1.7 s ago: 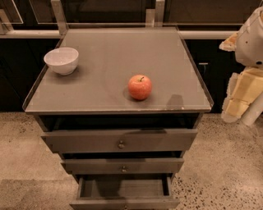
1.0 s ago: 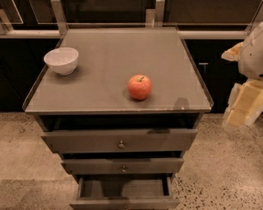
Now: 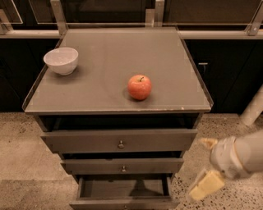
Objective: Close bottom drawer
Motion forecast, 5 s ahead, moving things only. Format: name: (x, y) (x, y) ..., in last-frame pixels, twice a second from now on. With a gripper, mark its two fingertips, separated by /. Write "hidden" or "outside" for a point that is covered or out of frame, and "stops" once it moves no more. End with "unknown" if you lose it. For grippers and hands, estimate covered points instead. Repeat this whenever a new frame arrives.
robot gripper with yellow fingers: (199, 141)/(190, 198) (190, 165)/(183, 207) (183, 180)/(177, 208) (176, 190)/(172, 205) (168, 197)/(168, 200) (161, 192)/(161, 195) (155, 195)/(155, 198) (151, 200)/(152, 203) (152, 203)/(152, 205) stops

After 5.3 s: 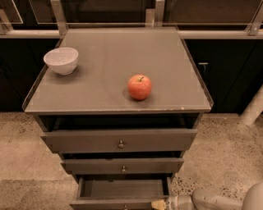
grey wooden drawer with knob: (125, 193) (125, 193) (125, 193) (125, 193) (125, 193) (125, 192) (125, 192) (125, 190) (125, 188) (125, 186) (125, 185)
robot gripper with yellow fingers: (151, 203)/(152, 205) (152, 200)/(153, 203) (154, 197)/(154, 200) (155, 197)/(155, 200) (158, 199)/(159, 201) (158, 201)/(158, 204) (157, 204)/(158, 207) (157, 203)/(158, 206) (156, 200)/(156, 203) (149, 193)/(149, 196) (145, 189)/(145, 192)

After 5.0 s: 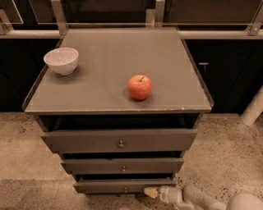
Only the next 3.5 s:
robot gripper with yellow fingers: (145, 189)/(145, 192) (141, 186)/(141, 189) (139, 185)/(139, 188) (140, 185)/(141, 188) (151, 191)/(151, 194) (161, 198)/(161, 201) (167, 201)/(167, 204) (164, 202)/(164, 205)

